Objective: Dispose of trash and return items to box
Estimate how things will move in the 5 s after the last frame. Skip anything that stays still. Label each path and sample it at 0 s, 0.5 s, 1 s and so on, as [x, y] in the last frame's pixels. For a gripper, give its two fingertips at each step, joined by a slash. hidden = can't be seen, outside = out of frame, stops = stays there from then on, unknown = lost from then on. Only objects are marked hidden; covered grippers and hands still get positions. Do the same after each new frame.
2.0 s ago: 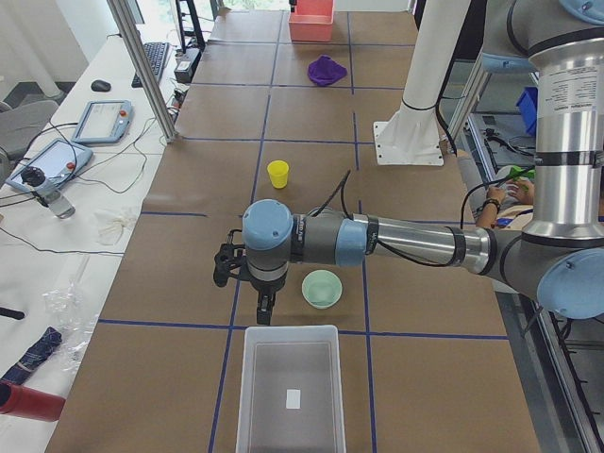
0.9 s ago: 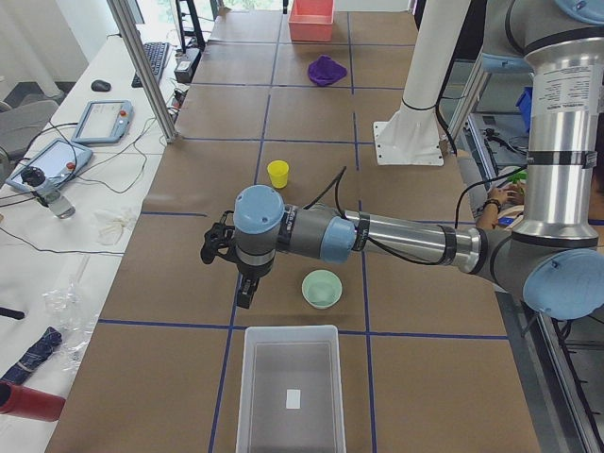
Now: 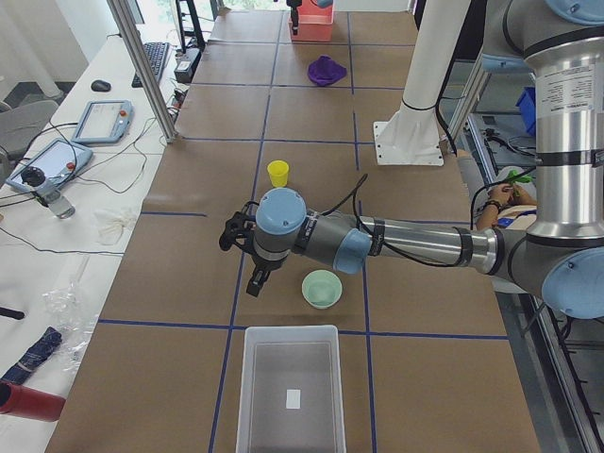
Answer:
robot's left gripper: [255, 289]/[271, 258] [256, 286]/[272, 256] [261, 271]/[276, 241] [273, 220]/[284, 193] [277, 190]/[285, 166] [266, 176]/[272, 155] [270, 181]/[274, 161] [274, 184]/[278, 165] [275, 187]/[279, 170] [277, 189]/[279, 179] [276, 183]/[276, 182]
robot's right gripper: [296, 39]/[295, 34] [306, 58]/[309, 53] [312, 58]/[315, 53] [306, 50]/[309, 46] [303, 45]/[307, 42] stops

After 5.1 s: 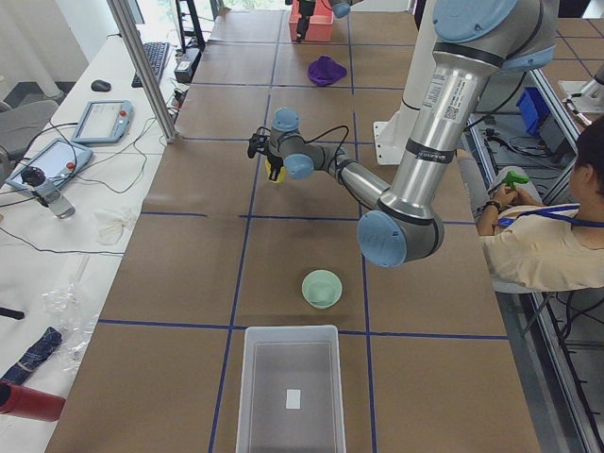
yellow cup: [277, 168] [278, 223] [279, 279] [280, 328] [280, 342] [280, 353] [282, 353] [284, 358] stops
robot's left gripper: [273, 179]/[273, 178] [257, 183]/[258, 182] [239, 258]/[240, 257] [273, 342]/[274, 341] [276, 363]/[277, 362] [267, 362]/[268, 361] [274, 362]/[275, 361] [276, 370]/[282, 363] [262, 359]/[277, 344] [236, 303]/[250, 285] [234, 259]/[247, 238]
robot's right gripper: [299, 47]/[303, 44] [299, 46]/[303, 43] [298, 43]/[302, 40] [298, 41]/[301, 38] [298, 41]/[301, 38] [298, 42]/[301, 38] [298, 42]/[301, 39] [298, 42]/[301, 39] [298, 42]/[301, 39] [299, 41]/[302, 38] [308, 56]/[312, 52]

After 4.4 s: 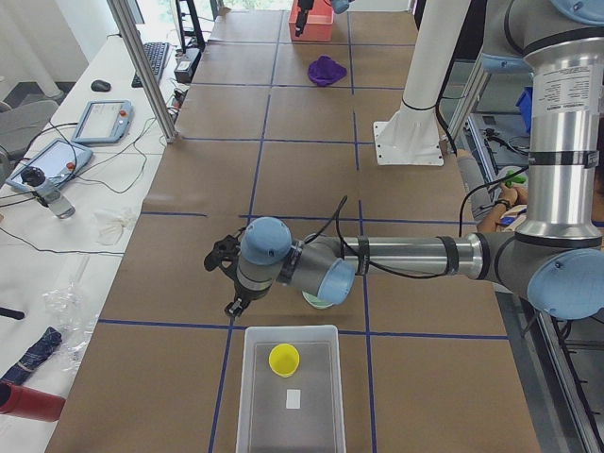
purple cloth: [327, 71] [327, 71] [327, 71] [327, 71] [327, 71] [327, 71] [322, 63] [308, 36] [304, 24] [306, 22] [309, 20]
robot's left gripper: [239, 316]/[254, 299] [233, 264]/[246, 243] [239, 251]/[252, 228] [241, 250]/[254, 227] [241, 251]/[254, 227] [241, 251]/[254, 227] [243, 251]/[256, 227] [260, 260]/[270, 238] [293, 275]/[300, 253] [300, 278]/[306, 256] [310, 284]/[315, 263]
robot's right gripper: [298, 41]/[302, 38] [306, 52]/[310, 48] [315, 66]/[319, 61] [320, 68]/[324, 62] [320, 65]/[324, 58] [324, 68]/[328, 61] [323, 67]/[324, 65] [310, 36]/[310, 36] outside outside outside

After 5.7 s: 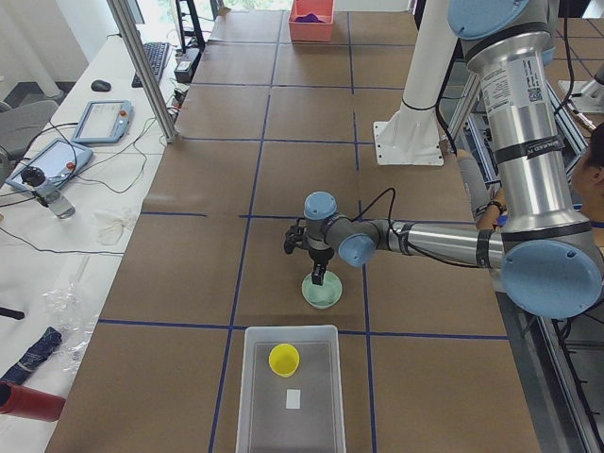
pale green bowl: [322, 289] [317, 289] [304, 293] [273, 307] [243, 322] [252, 354] [261, 386] [271, 418] stops
robot's left gripper: [319, 284]/[324, 266] [319, 286]/[324, 269] [312, 271]/[312, 271] [278, 248]/[278, 247] [255, 314]/[256, 313] [282, 384]/[283, 383] [277, 404]/[277, 403] [276, 403]/[279, 397] [259, 359]/[269, 336] [239, 273]/[249, 244] [255, 253]/[266, 227]
robot's right gripper: [298, 4]/outside [297, 22]/[300, 17] [300, 28]/[303, 23] [302, 32]/[304, 26] [302, 33]/[305, 28] [302, 35]/[304, 29] [302, 35]/[304, 29] [302, 34]/[304, 29] [303, 33]/[305, 27] [300, 21]/[303, 16] [302, 17]/[303, 10]

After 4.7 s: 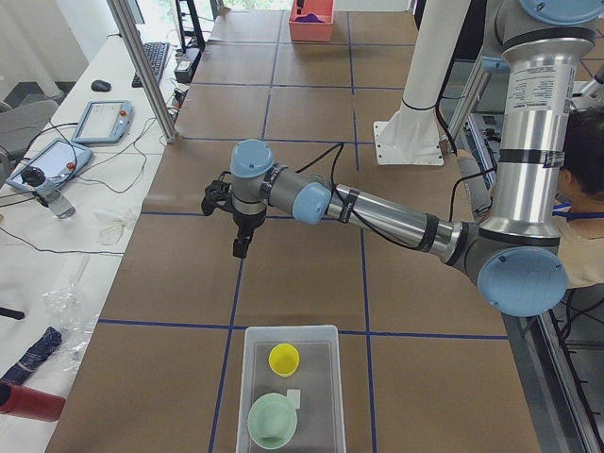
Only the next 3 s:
robot's left gripper: [242, 257]/[253, 230] [266, 252]/[276, 225] [259, 241]/[271, 215] [257, 236]/[269, 211] [243, 252]/[255, 225] [240, 270]/[252, 243] [239, 282]/[250, 253]

